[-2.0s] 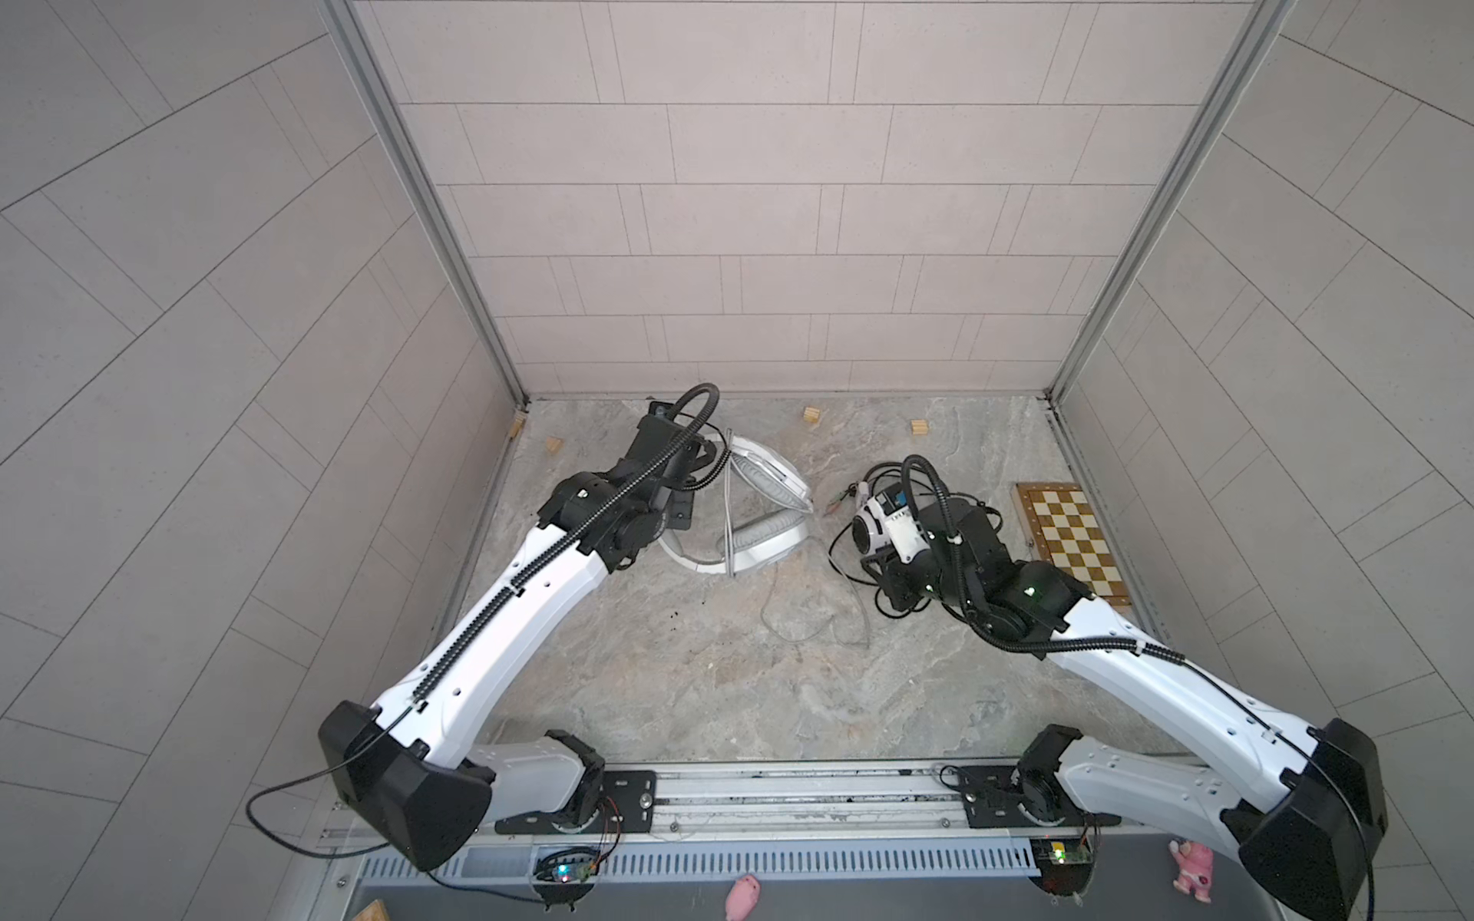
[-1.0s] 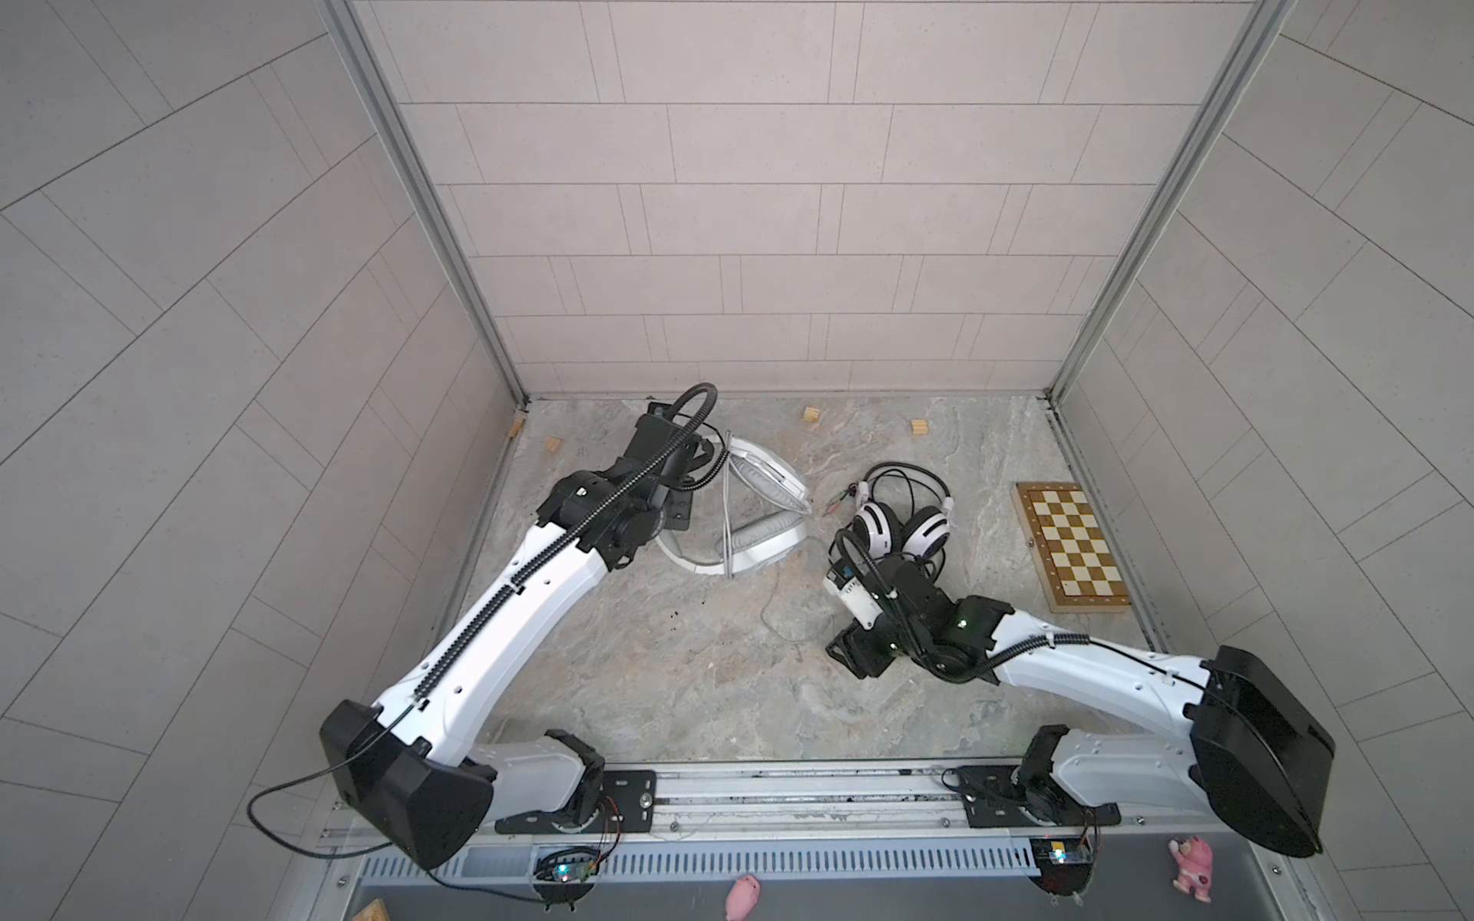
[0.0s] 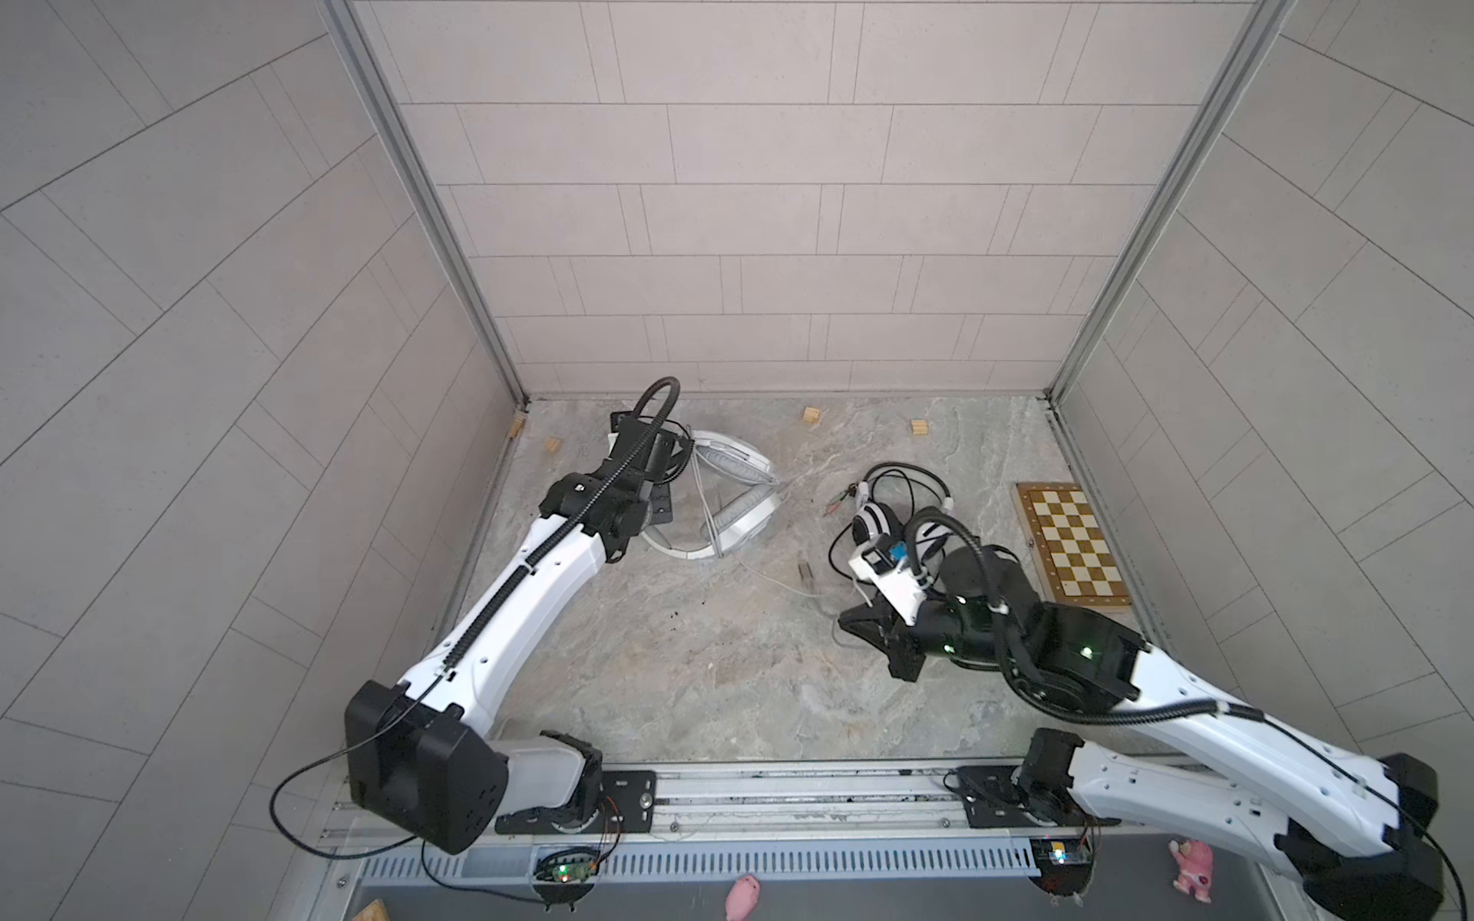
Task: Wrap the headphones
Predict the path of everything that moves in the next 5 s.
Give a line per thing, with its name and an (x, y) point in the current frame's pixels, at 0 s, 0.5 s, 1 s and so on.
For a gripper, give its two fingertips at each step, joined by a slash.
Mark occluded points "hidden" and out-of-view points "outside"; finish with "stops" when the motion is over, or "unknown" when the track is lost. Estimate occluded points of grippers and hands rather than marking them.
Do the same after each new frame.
white headphones with grey cable: (712, 493) (702, 450) (717, 448) (770, 510) (823, 572) (838, 598) (838, 585) (838, 573) (818, 541) (767, 491) (742, 448)
left gripper: (652, 523)/(661, 513) (643, 481)/(652, 472) (656, 476)/(666, 467) (702, 527)/(713, 517) (749, 577)/(760, 568) (756, 604)/(767, 595) (742, 583)/(755, 573) (732, 569)/(746, 557) (714, 543)/(730, 532) (690, 495)/(706, 483) (677, 467)/(690, 455)
right gripper: (838, 617)/(843, 626) (853, 621)/(857, 631) (862, 593)/(867, 602) (865, 515)/(870, 524) (868, 437)/(872, 446) (841, 445)/(847, 454) (818, 479)/(825, 488) (801, 495)/(808, 504) (838, 520)/(845, 530) (849, 519)/(856, 528) (821, 526)/(826, 535)

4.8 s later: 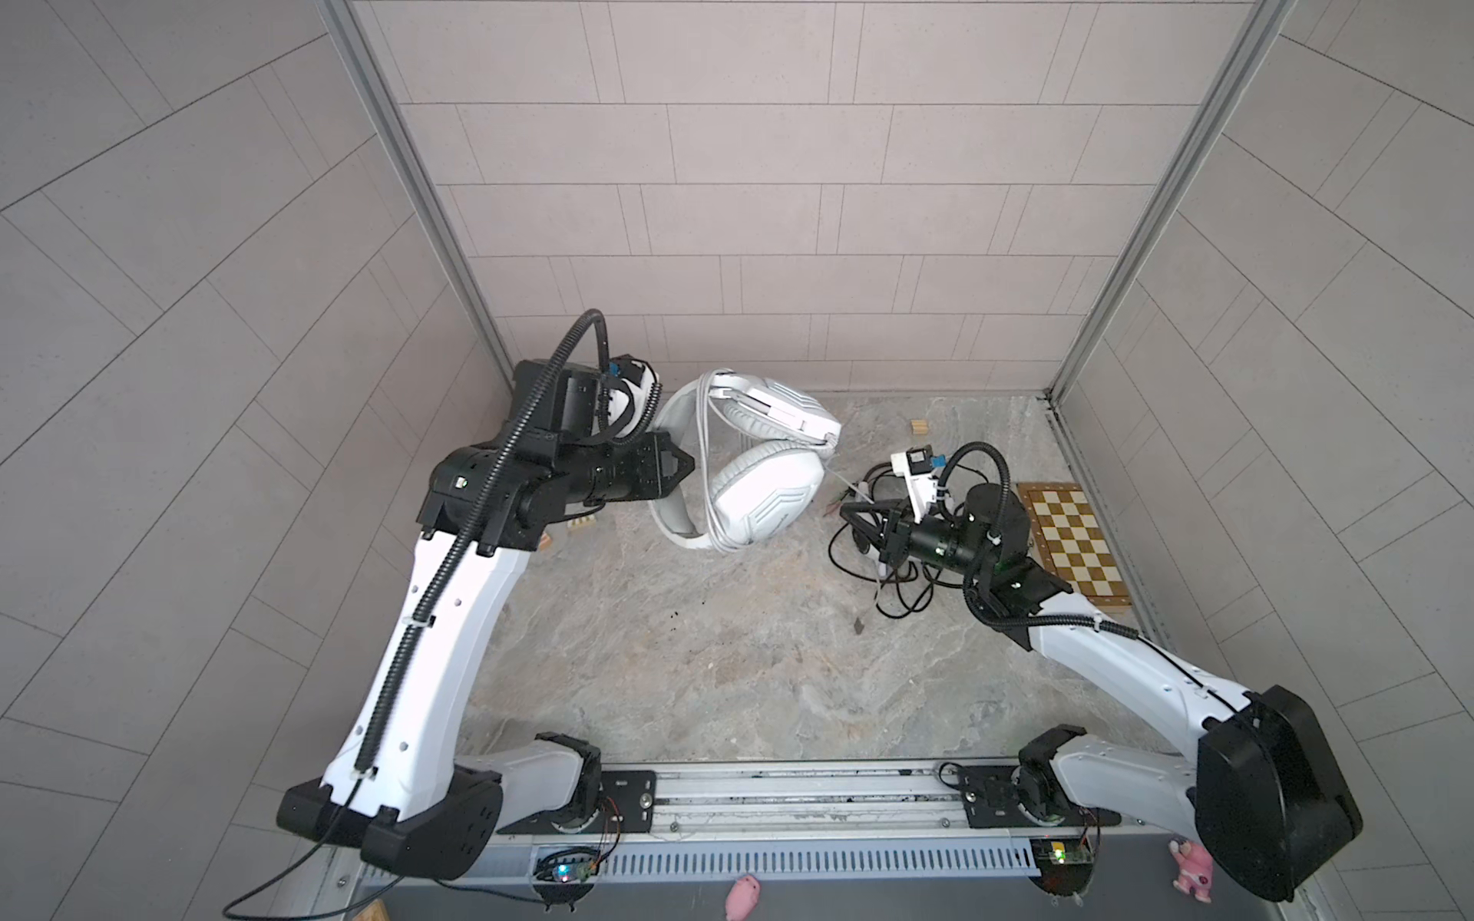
white headphones with grey cable: (744, 458) (739, 433) (739, 425) (754, 453) (778, 530) (773, 540) (753, 532) (748, 535) (741, 536) (729, 527) (717, 478)
left gripper: (679, 474)/(693, 463) (672, 456)/(686, 444) (674, 460)/(686, 450) (695, 483)/(707, 473) (720, 542)/(732, 532) (712, 555)/(724, 546) (691, 555)/(703, 546) (686, 561)/(698, 552) (679, 564)/(690, 555) (666, 556)/(678, 547) (654, 511)/(666, 502)
right gripper: (841, 509)/(845, 518) (792, 553)/(797, 560) (771, 578)/(776, 586) (789, 575)/(795, 584) (819, 562)/(825, 571) (840, 592)/(847, 602) (852, 633)/(859, 642) (813, 628)/(820, 637) (798, 640)/(805, 649) (816, 663)/(823, 672) (855, 667)/(862, 677)

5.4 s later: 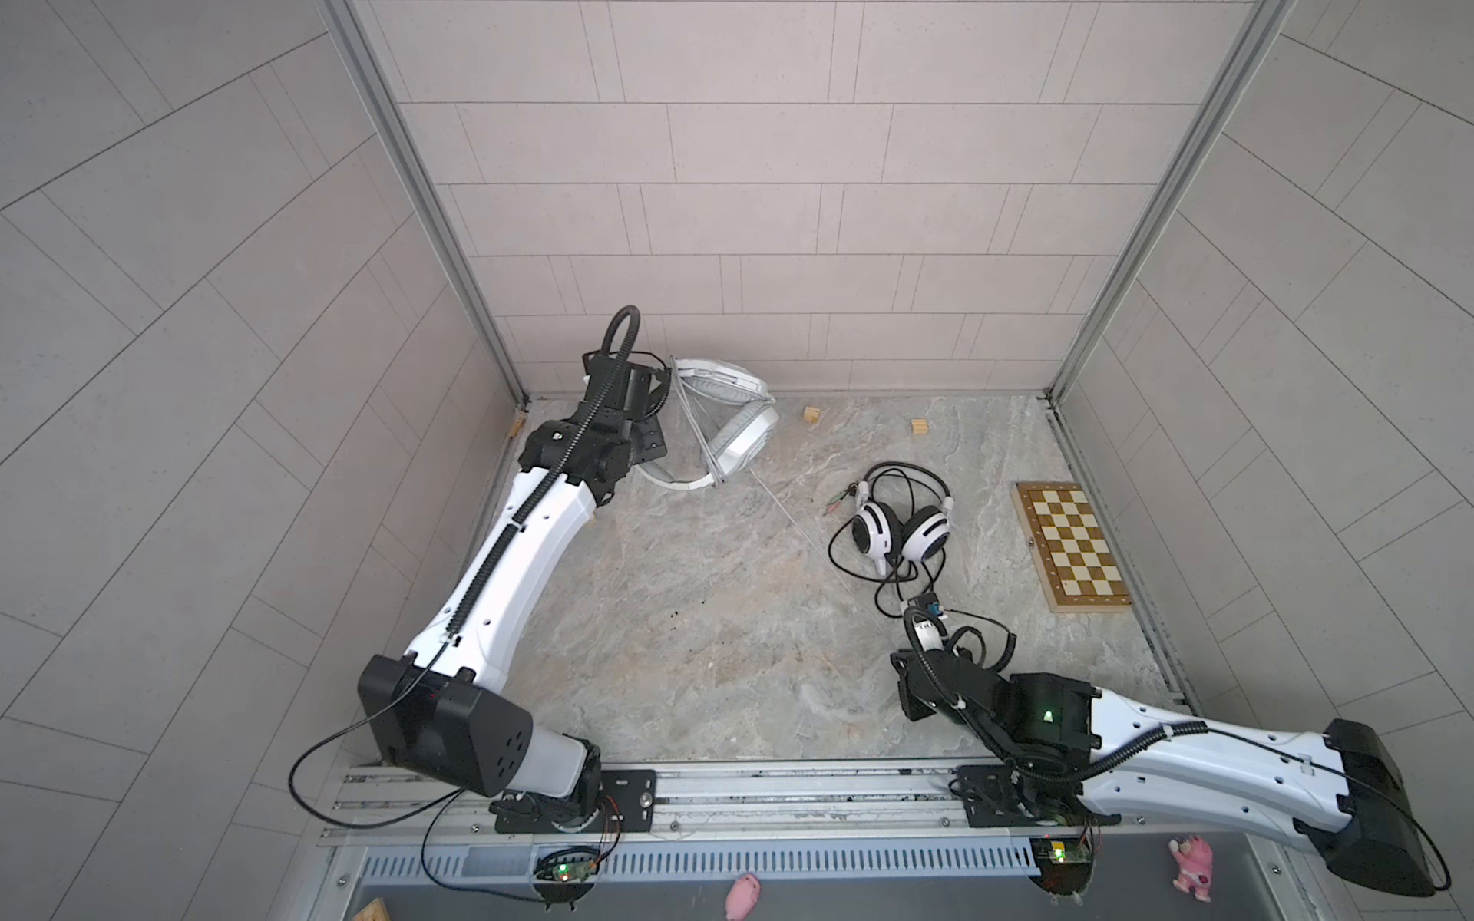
white headphones with grey cable: (709, 421) (716, 439) (760, 493) (838, 566) (860, 594) (855, 583) (848, 561) (840, 541) (828, 531) (813, 517) (788, 488)
left gripper: (645, 458)/(656, 449) (663, 469)/(674, 460) (707, 511)/(719, 502) (770, 577)/(781, 568) (776, 603)/(789, 594) (767, 590)/(781, 579) (763, 564)/(777, 549) (759, 541)/(773, 523) (756, 530)/(770, 513) (752, 516)/(766, 500) (748, 493)/(760, 479)
right gripper: (894, 661)/(900, 670) (871, 700)/(878, 709) (894, 631)/(900, 640) (896, 481)/(903, 490) (884, 485)/(890, 495) (880, 499)/(887, 509) (889, 494)/(896, 505) (895, 494)/(901, 506) (888, 514)/(893, 525) (873, 527)/(878, 538) (827, 511)/(831, 523)

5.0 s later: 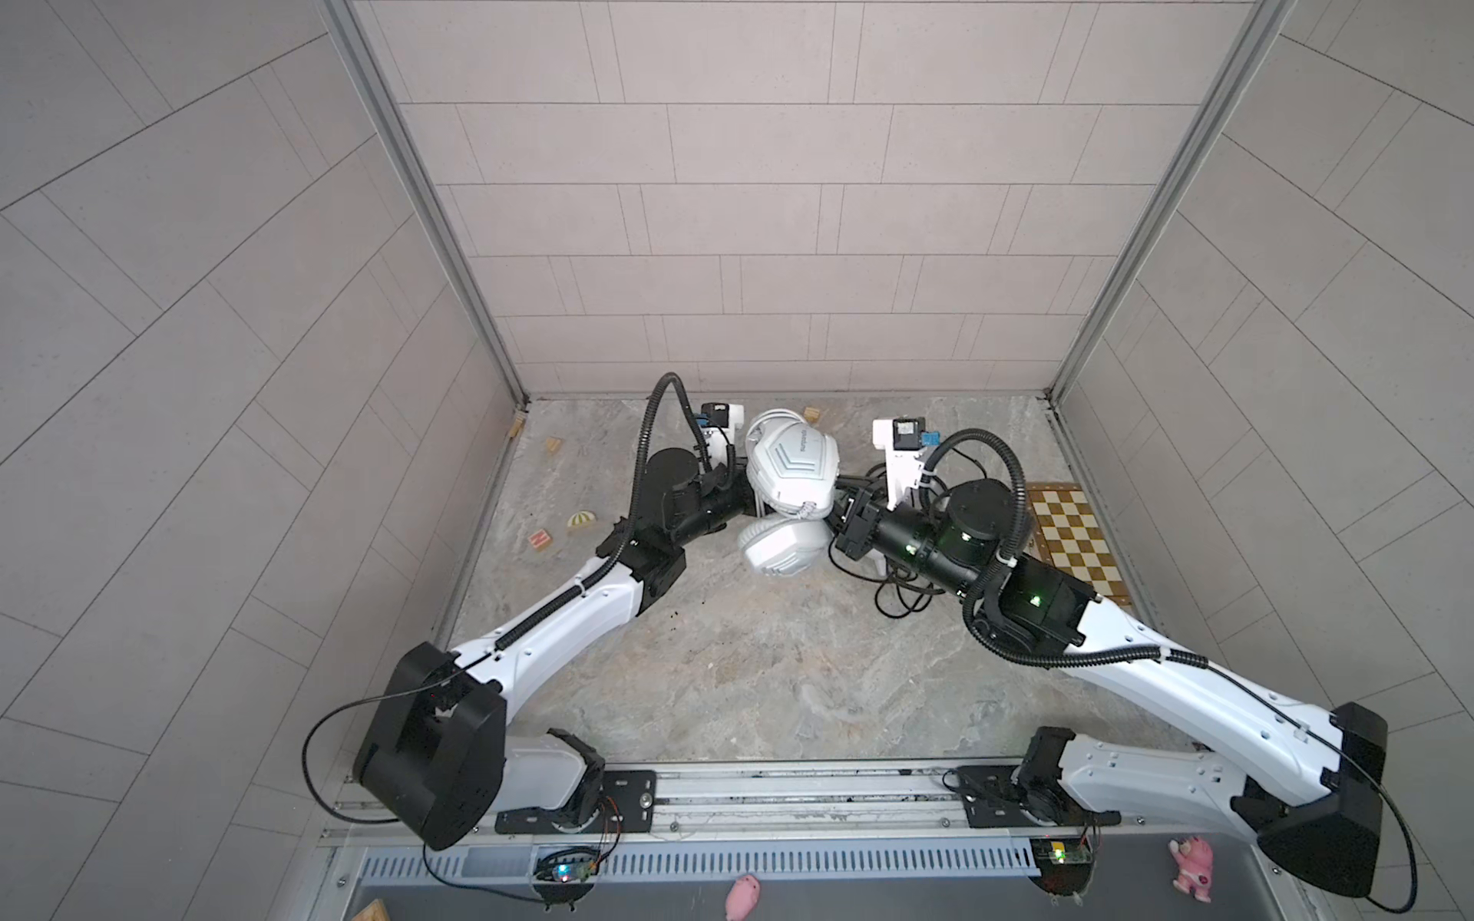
white headphones with grey cable: (788, 488) (785, 481) (785, 493) (758, 499) (730, 497) (738, 459) (730, 463) (720, 476) stops
left gripper: (748, 493)/(760, 479) (746, 488)/(758, 474) (742, 497)/(753, 484) (709, 515)/(721, 502) (670, 532)/(684, 520) (684, 488)/(697, 478) (677, 487)/(692, 477) (667, 498)/(685, 485) (671, 512)/(690, 499) (677, 528)/(696, 516) (706, 557)/(725, 543)
right gripper: (827, 511)/(831, 523) (813, 518)/(818, 530) (811, 534)/(815, 546) (815, 551)/(828, 568) (822, 564)/(843, 587) (840, 574)/(862, 597) (850, 579)/(872, 603) (857, 584)/(877, 609) (887, 574)/(903, 601) (925, 560)/(934, 589) (928, 534)/(937, 562)

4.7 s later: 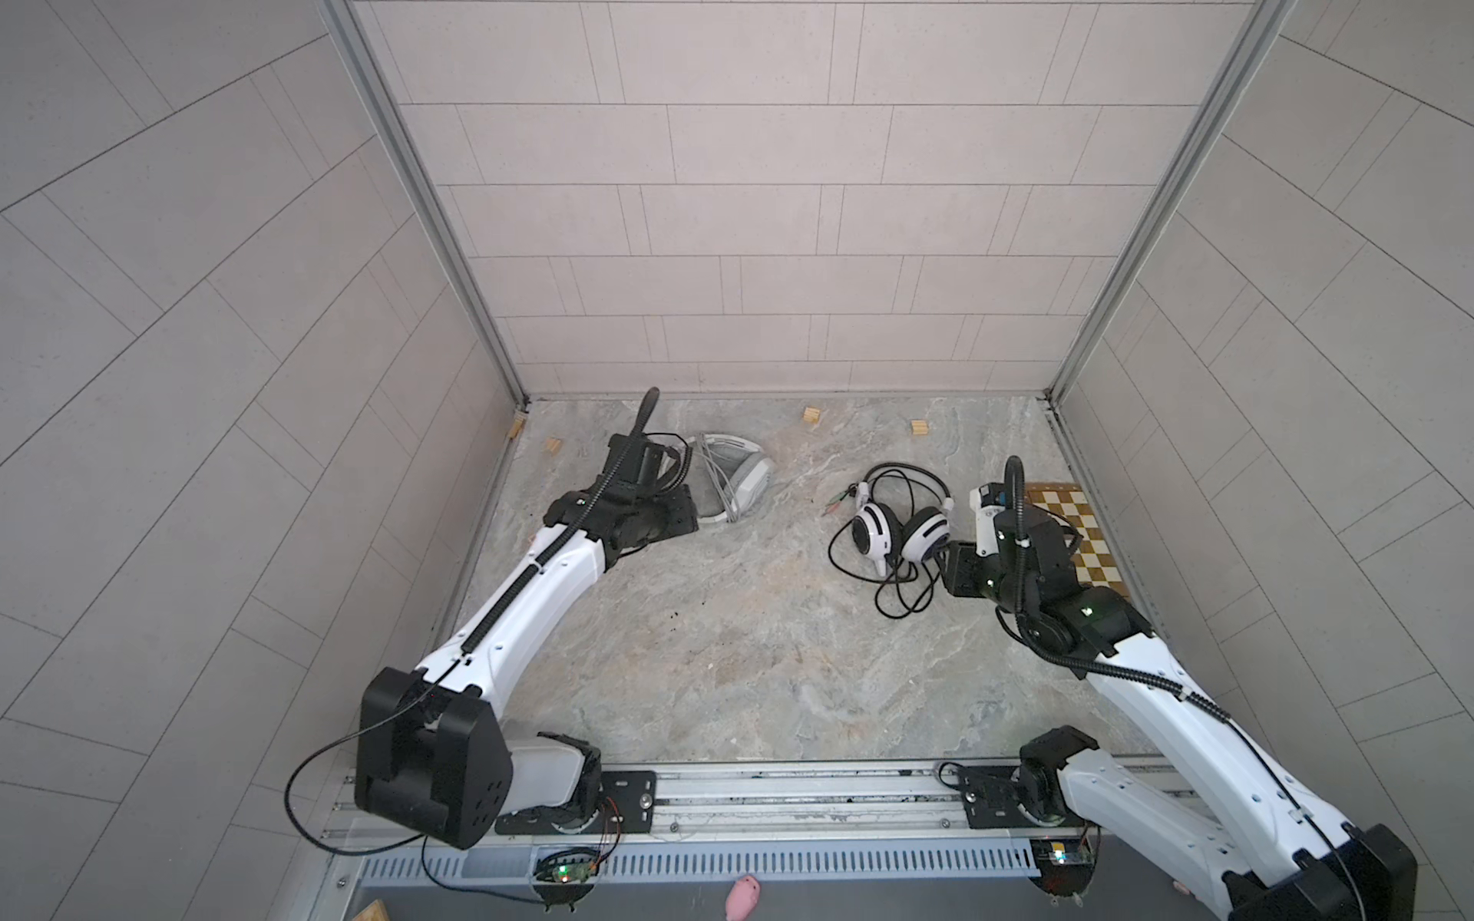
black and white headphones with black cable: (900, 520) (900, 520) (900, 527) (898, 543) (889, 548) (864, 569) (850, 566) (762, 470) (737, 405) (735, 414) (716, 398)
left gripper: (679, 534)/(698, 523) (724, 572)/(744, 557) (750, 593)/(771, 577) (748, 589)/(769, 573) (797, 532)/(813, 500) (799, 550)/(813, 539) (776, 548)/(790, 536) (682, 465)/(698, 451) (643, 417)/(659, 403) (643, 424)/(659, 410) (622, 412)/(638, 398)
right gripper: (940, 555)/(947, 585) (921, 520)/(931, 546) (913, 510)/(925, 532) (921, 534)/(933, 555) (917, 539)/(935, 557) (894, 553)/(914, 569) (882, 546)/(910, 573) (919, 530)/(933, 571) (854, 608)/(880, 640) (820, 608)/(848, 638) (834, 603)/(852, 624)

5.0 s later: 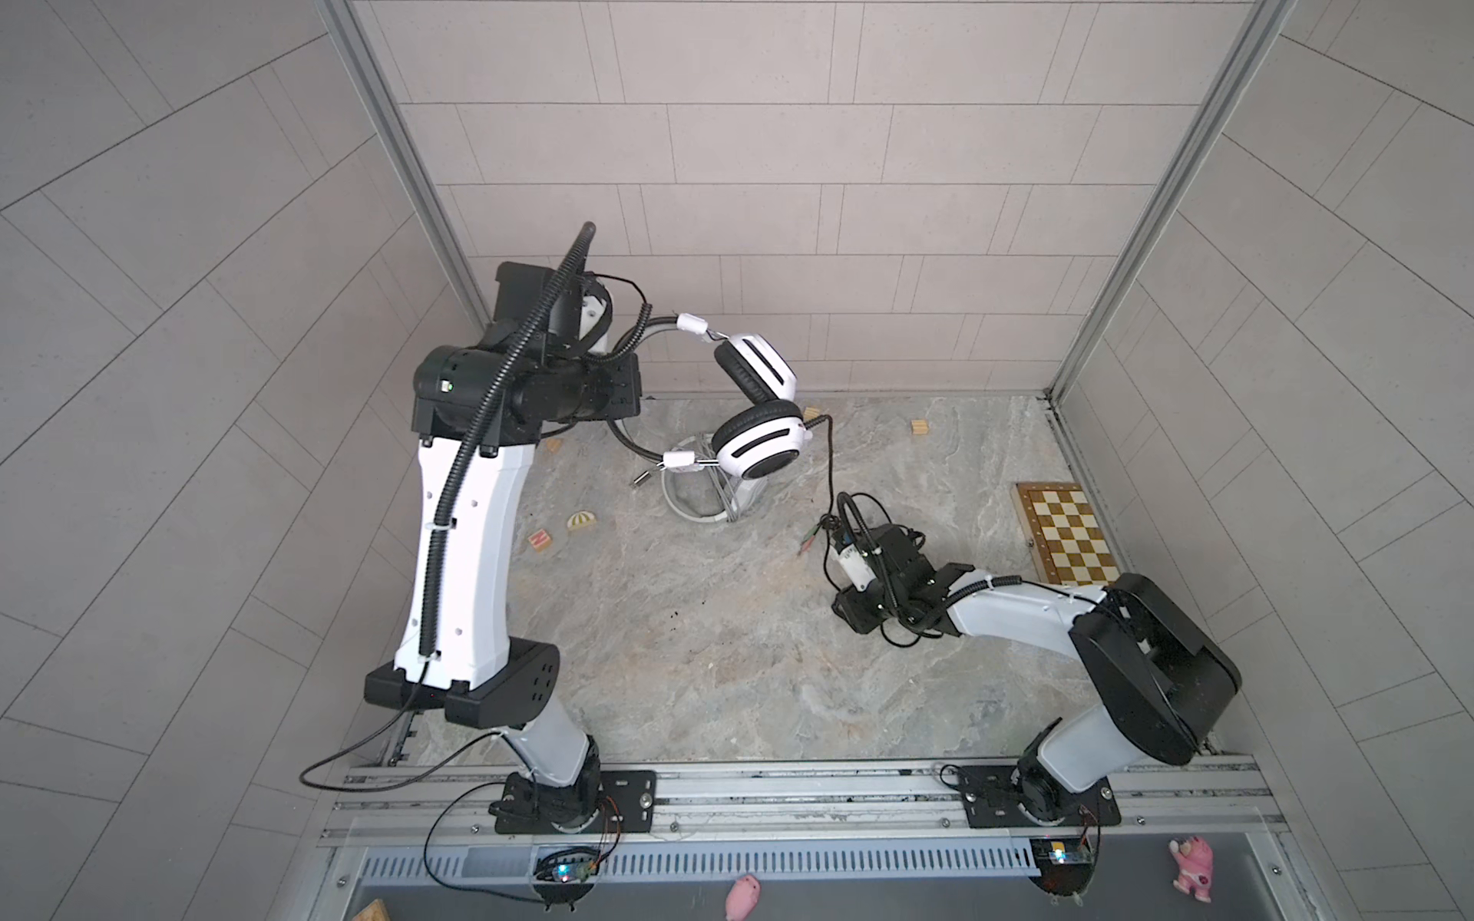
black and white headphones with black cable: (716, 398) (711, 402) (768, 421) (807, 500) (808, 540) (823, 564) (832, 561) (841, 536) (845, 491) (819, 424) (783, 360)
left gripper: (622, 412)/(638, 398) (626, 426)/(642, 414) (682, 443)/(698, 431) (720, 500)/(736, 489) (718, 525)/(734, 513) (735, 535)/(756, 519) (749, 527)/(775, 509) (755, 498)/(784, 480) (751, 466)/(785, 440) (726, 424)/(759, 397) (687, 387)/(714, 361)
right gripper: (834, 603)/(852, 624) (834, 603)/(844, 614) (826, 594)/(836, 603) (865, 544)/(874, 553) (901, 515)/(910, 525) (887, 502)/(896, 511) (880, 509)/(889, 518) (874, 527)/(883, 536) (853, 553)/(860, 563) (811, 557)/(818, 566) (795, 569)/(802, 578)

